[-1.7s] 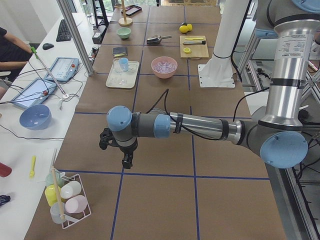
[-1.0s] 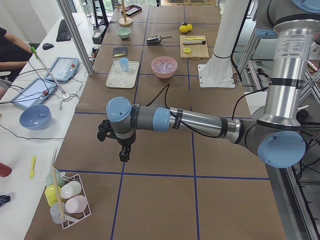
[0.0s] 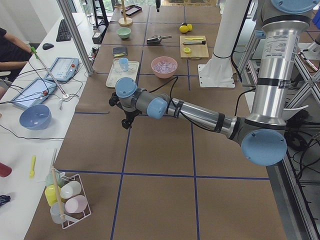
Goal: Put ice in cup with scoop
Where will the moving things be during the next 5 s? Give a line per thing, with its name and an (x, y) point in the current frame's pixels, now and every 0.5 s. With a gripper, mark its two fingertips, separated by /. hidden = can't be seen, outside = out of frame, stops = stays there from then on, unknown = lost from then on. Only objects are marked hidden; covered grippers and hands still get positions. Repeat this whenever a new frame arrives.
robot's left gripper: (131, 127)/(140, 114) (139, 99)/(152, 92) (148, 82)/(161, 80) (156, 77)/(168, 76) (158, 82)/(170, 81) stops
robot's right gripper: (160, 12)/(159, 9) (160, 13)/(158, 10) (160, 15)/(158, 13) (162, 18)/(160, 15) (166, 21)/(163, 18) (170, 28)/(169, 24) (171, 36)/(171, 32) (171, 39)/(172, 35) stops

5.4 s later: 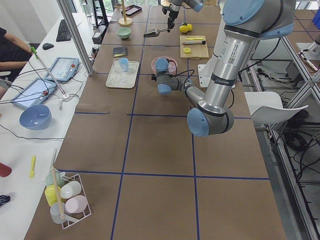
metal scoop: (154, 33) (155, 38) (156, 42) (159, 45) (163, 47) (167, 49) (169, 50) (170, 51) (170, 53) (169, 55) (169, 56)
robot's right gripper: (169, 32)/(169, 31) (171, 32)/(170, 32) (169, 35)/(167, 35) (172, 34)/(170, 33) (177, 32)/(175, 31) (178, 31)/(175, 30) (178, 33)/(176, 32) (179, 34)/(176, 34) (178, 36)/(176, 35) (178, 40)/(175, 39) (177, 43)/(174, 42)

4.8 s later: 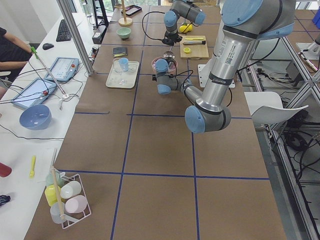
robot's right gripper: (177, 42)/(174, 41) (177, 43)/(174, 43) (177, 46)/(174, 45) (177, 46)/(175, 45) (177, 47)/(175, 46) (177, 48)/(175, 48) (177, 49)/(175, 49) (178, 49)/(175, 48) (177, 50)/(175, 49) (178, 48)/(176, 47) (179, 46)/(177, 46)

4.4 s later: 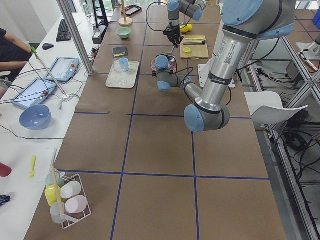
metal scoop: (169, 57) (169, 56) (170, 54) (170, 53) (169, 52) (169, 50) (166, 49) (161, 49) (155, 49) (150, 48) (145, 48)
robot's right gripper: (178, 48)/(176, 48) (179, 46)/(177, 46) (179, 45)/(177, 45) (179, 44)/(177, 44) (179, 44)/(177, 43) (178, 43)/(176, 42) (176, 42)/(174, 42) (174, 42)/(172, 42) (171, 42)/(169, 41) (162, 40)/(161, 39) (156, 41)/(154, 40)

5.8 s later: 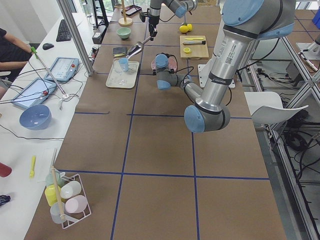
metal scoop: (137, 48) (136, 48) (140, 43) (145, 37) (149, 34) (153, 34) (156, 35) (157, 36) (158, 38) stops
robot's left gripper: (158, 75)/(170, 75) (158, 75)/(170, 75) (155, 75)/(167, 74) (147, 74)/(159, 73) (132, 76)/(145, 75) (122, 88)/(136, 85) (115, 101)/(127, 95) (113, 113)/(125, 105) (114, 115)/(125, 107) (115, 115)/(126, 107) (114, 118)/(125, 110)
robot's right gripper: (152, 40)/(152, 39) (151, 40)/(151, 39) (155, 36)/(155, 35) (159, 33)/(159, 31) (163, 31)/(163, 30) (166, 31)/(167, 30) (170, 34)/(170, 33) (171, 38)/(172, 37) (171, 39)/(172, 37) (172, 40)/(172, 37) (173, 40)/(173, 35)

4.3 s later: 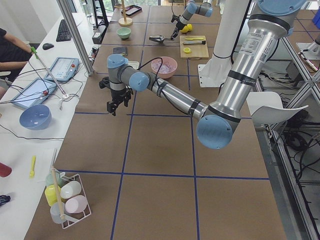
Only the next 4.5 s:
robot's left gripper: (115, 115)/(126, 107) (114, 116)/(126, 108) (112, 125)/(123, 115) (118, 139)/(126, 125) (128, 156)/(135, 140) (131, 161)/(137, 145) (133, 166)/(139, 149) (134, 161)/(141, 144) stops
robot's right gripper: (172, 39)/(172, 38) (173, 40)/(173, 35) (171, 37)/(172, 33) (165, 27)/(166, 23) (159, 17)/(159, 13) (157, 7)/(157, 3) stops

